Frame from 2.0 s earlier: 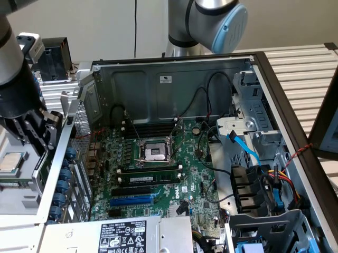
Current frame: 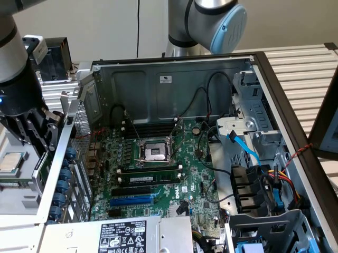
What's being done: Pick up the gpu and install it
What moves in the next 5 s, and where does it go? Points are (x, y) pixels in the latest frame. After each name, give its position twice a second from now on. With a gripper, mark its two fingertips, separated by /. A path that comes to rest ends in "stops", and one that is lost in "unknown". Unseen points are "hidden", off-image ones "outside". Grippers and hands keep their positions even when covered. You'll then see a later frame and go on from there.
Quadro graphics card: (55, 153) (54, 152) (54, 151) (53, 148) (50, 140) (45, 130) (41, 120) (37, 109) (32, 96) (32, 83) (37, 71)
robot gripper: (43, 158)/(53, 158) (44, 158)/(52, 157) (43, 155)/(51, 155) (42, 152)/(50, 151) (38, 143)/(47, 143) (33, 133)/(42, 132) (28, 122)/(38, 121) (23, 110)/(33, 109) (17, 96)/(28, 95) (18, 83)/(28, 81) (22, 69)/(34, 68)

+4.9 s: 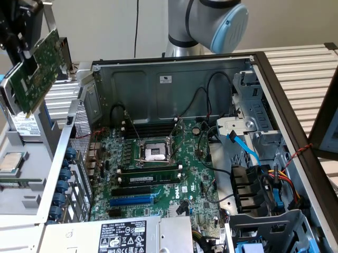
Quadro graphics card: (35, 73) (44, 60) (53, 50) (61, 44) (70, 39) (80, 37) (90, 35) (100, 33) (112, 32) (124, 31) (136, 31)
robot gripper: (21, 72)/(32, 71) (30, 58)/(41, 56) (39, 46)/(50, 45) (48, 39)/(60, 38) (58, 33)/(70, 32) (68, 31)/(79, 30) (78, 29)/(89, 29) (89, 28)/(100, 27) (102, 27)/(113, 26) (115, 26)/(126, 26) (127, 26)/(138, 25)

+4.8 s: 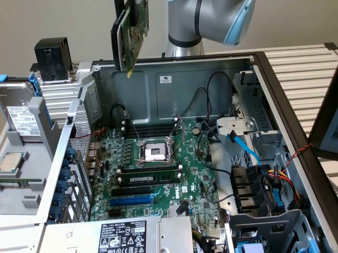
Quadro graphics card: (132, 31) (142, 31) (144, 31) (144, 31) (144, 31) (144, 31) (143, 31) (143, 31) stops
robot gripper: (123, 26)/(134, 25) (133, 25)/(145, 25) (135, 25)/(147, 25) (135, 25)/(147, 25) (135, 25)/(147, 25) (135, 26)/(148, 25) (134, 27)/(148, 26) (134, 28)/(148, 26) (134, 29)/(148, 26) stops

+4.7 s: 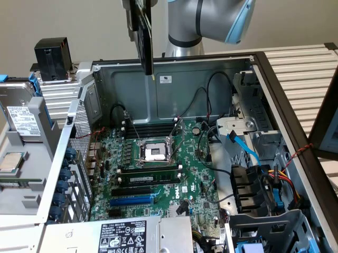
Quadro graphics card: (141, 32) (140, 33) (139, 33) (138, 33) (137, 34) (135, 35) (134, 36) (133, 36) (132, 37) stops
robot gripper: (134, 30)/(148, 26) (133, 31)/(147, 26) (133, 32)/(147, 27) (133, 33)/(146, 27) (133, 34)/(145, 28) (133, 35)/(145, 28) (133, 35)/(144, 29) (133, 36)/(143, 29) stops

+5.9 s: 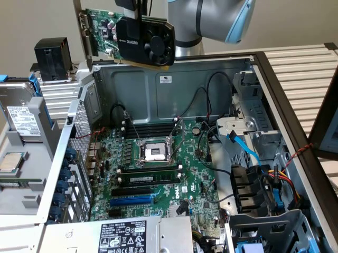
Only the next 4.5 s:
Quadro graphics card: (129, 40) (128, 43) (127, 47) (126, 50) (128, 54) (133, 61) (135, 67) (134, 73) (134, 82) (134, 95)
robot gripper: (134, 39)/(140, 32) (134, 42)/(139, 35) (135, 45)/(139, 37) (136, 48)/(138, 40) (139, 52)/(141, 45) (145, 59)/(146, 51) (146, 65)/(147, 58) (146, 72)/(146, 64) (145, 81)/(146, 73) (145, 94)/(146, 86)

